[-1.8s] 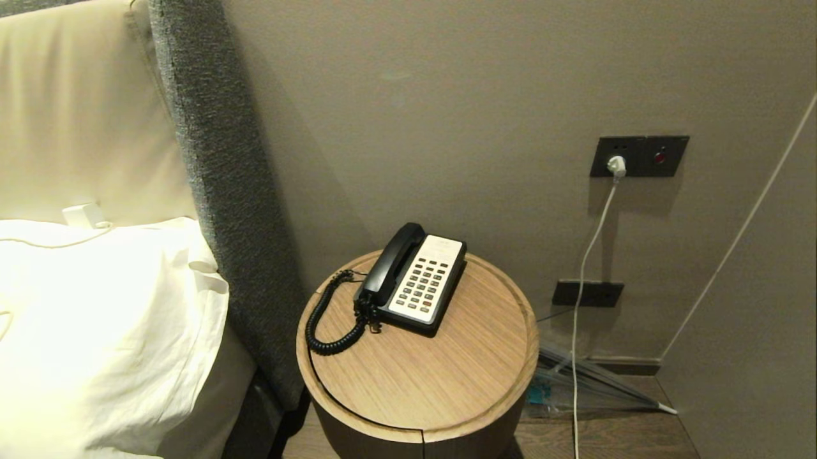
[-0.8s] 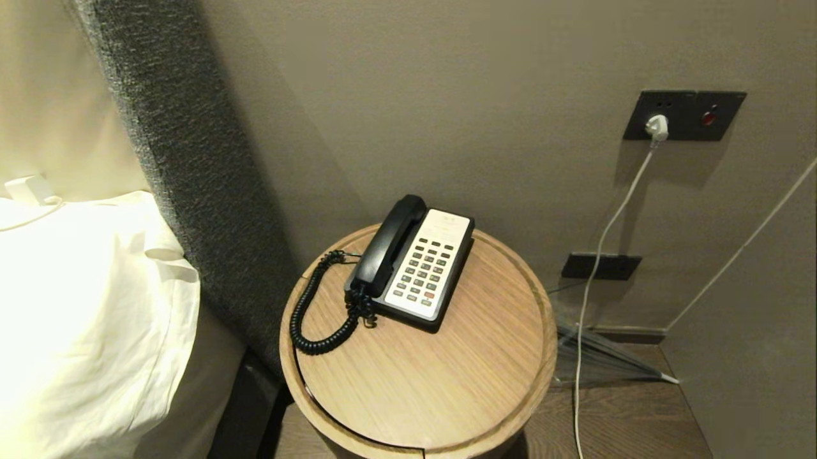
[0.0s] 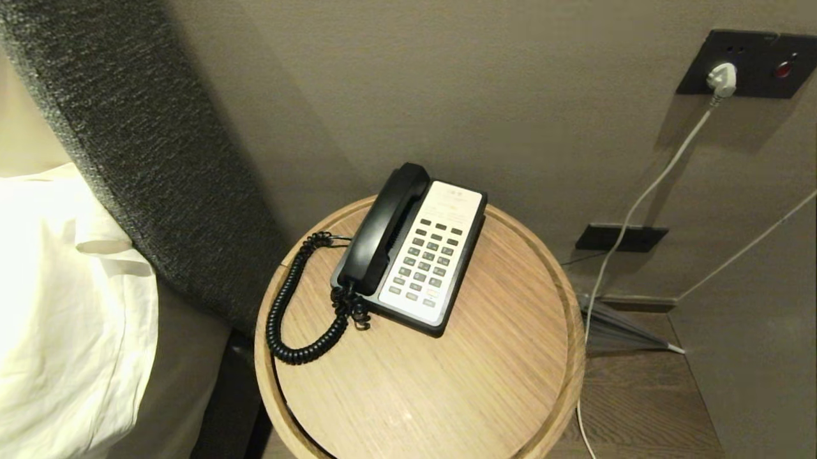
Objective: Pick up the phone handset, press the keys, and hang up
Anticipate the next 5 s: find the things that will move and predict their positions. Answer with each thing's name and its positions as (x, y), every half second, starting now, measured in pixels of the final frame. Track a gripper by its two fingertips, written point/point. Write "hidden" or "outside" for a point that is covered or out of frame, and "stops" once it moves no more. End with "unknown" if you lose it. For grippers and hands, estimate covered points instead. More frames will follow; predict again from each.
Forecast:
left gripper: outside outside outside outside (183, 176)/(179, 168) (252, 191)/(243, 183) (330, 209)/(309, 199) (375, 222)/(341, 205) (403, 233)/(359, 211) (400, 236)/(359, 216) (389, 230)/(360, 218)

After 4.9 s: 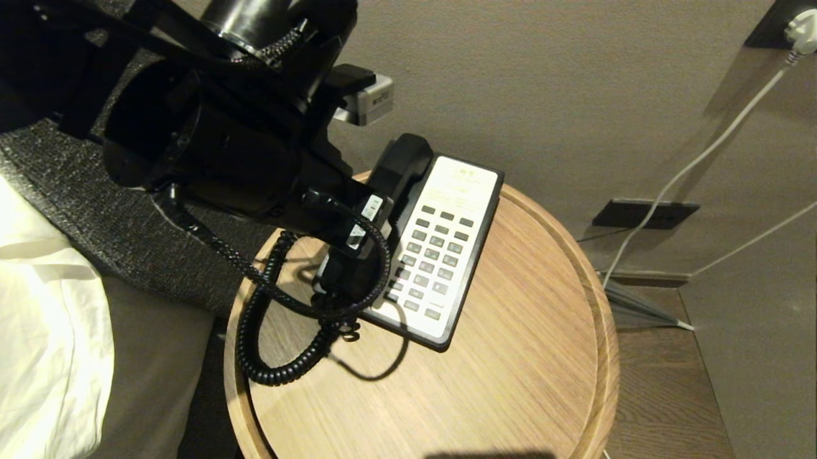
black phone handset: (378, 217) (368, 211) (326, 186) (236, 155) (122, 136) (32, 109) (6, 119) (7, 132) (11, 155) (23, 185) (36, 215)
left gripper: (389, 231)/(361, 218) (382, 218)/(352, 206) (345, 180)/(312, 170) (257, 143)/(215, 142) (123, 113)/(84, 134) (3, 82)/(0, 105) outside outside outside outside outside
right gripper: outside outside outside outside outside outside outside (726, 146)/(729, 139) (541, 167)/(544, 159) (479, 202)/(480, 194) (458, 228)/(459, 221)

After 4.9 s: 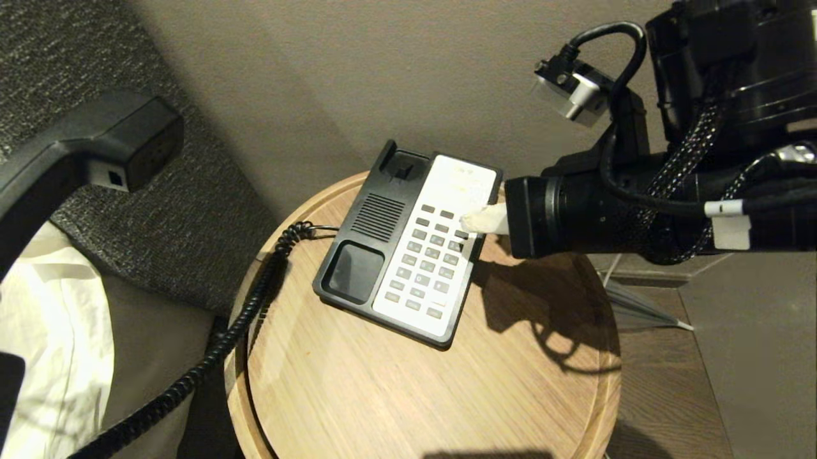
black phone handset: (36, 212) (38, 223) (33, 222) (36, 232) (39, 246) (38, 249) (37, 251) (36, 255) (35, 257) stops
right gripper: (461, 224)/(462, 218) (451, 236)/(452, 229) (450, 237)/(452, 230) (450, 242)/(451, 236) (455, 241)/(457, 235) (452, 248)/(453, 242) (446, 256)/(447, 250) (441, 264)/(443, 258) (441, 269)/(442, 262) (445, 271)/(446, 265) (448, 273)/(450, 267)

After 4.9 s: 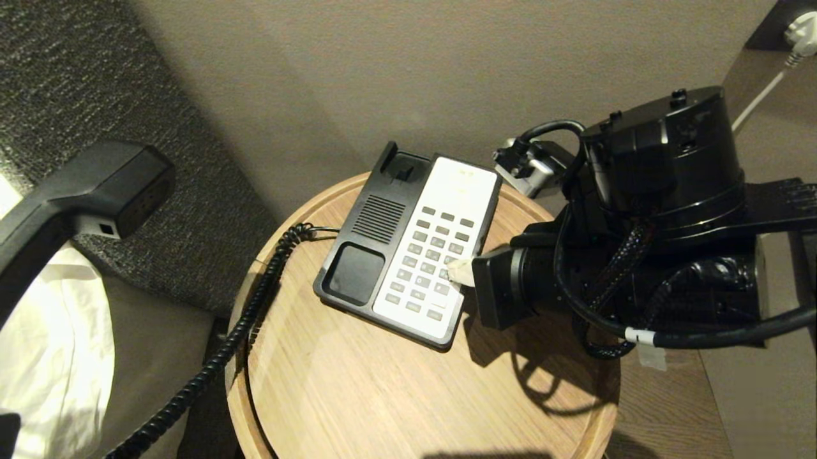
black phone handset: (32, 261) (32, 267) (34, 275) (41, 286) (43, 289) (41, 289) (37, 289) (41, 293) (44, 298) stops
right gripper: (448, 273)/(449, 266) (450, 276)/(451, 270) (455, 285)/(456, 278) (444, 297)/(446, 290) (435, 309)/(436, 303) (431, 312)/(432, 306) (429, 311)/(430, 304) (430, 308)/(431, 302) (430, 308)/(431, 301) (427, 317)/(429, 311) (426, 321)/(428, 315)

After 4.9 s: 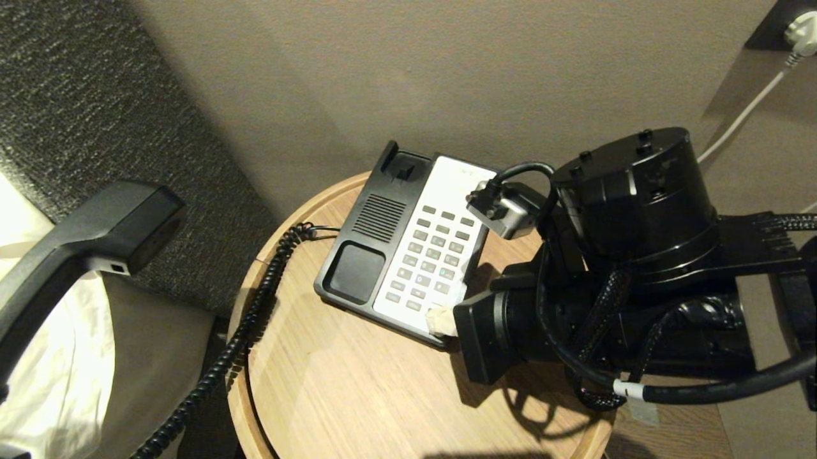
black phone handset: (42, 300) (40, 301) (38, 302) (36, 304) (38, 309) (38, 311) (38, 310) (37, 313) (38, 319) (37, 319) (112, 337)
right gripper: (426, 321)/(428, 315) (427, 322)/(428, 315) (427, 322)/(429, 316) (429, 320)/(431, 314) (438, 308)/(439, 300) (439, 311)/(440, 303) (429, 320)/(430, 314) (428, 327)/(429, 320) (437, 309)/(438, 302) (441, 306)/(443, 300) (508, 279)/(509, 272)

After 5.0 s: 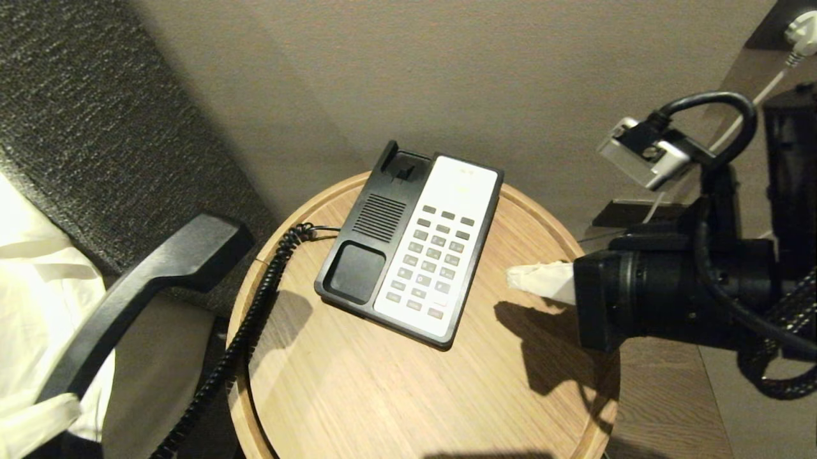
black phone handset: (112, 337) (261, 243) (332, 181) (349, 199) (361, 217) (361, 224) (364, 220) (369, 218) (380, 215) stops
left gripper: (78, 404)/(36, 393) (268, 253)/(227, 241) (353, 180)/(314, 168) (371, 197)/(332, 184) (384, 215)/(346, 199) (383, 227)/(347, 210) (385, 225)/(349, 210) (387, 222)/(353, 208) (397, 221)/(361, 205) (404, 211)/(342, 193) (310, 214)/(258, 199)
right gripper: (508, 279)/(509, 272) (568, 211)/(570, 203) (591, 216)/(593, 208) (598, 223)/(600, 215) (603, 226)/(606, 218) (607, 219)/(609, 210) (610, 216)/(612, 208) (609, 220)/(611, 212) (608, 225)/(611, 216) (609, 232)/(611, 223) (569, 244)/(571, 235)

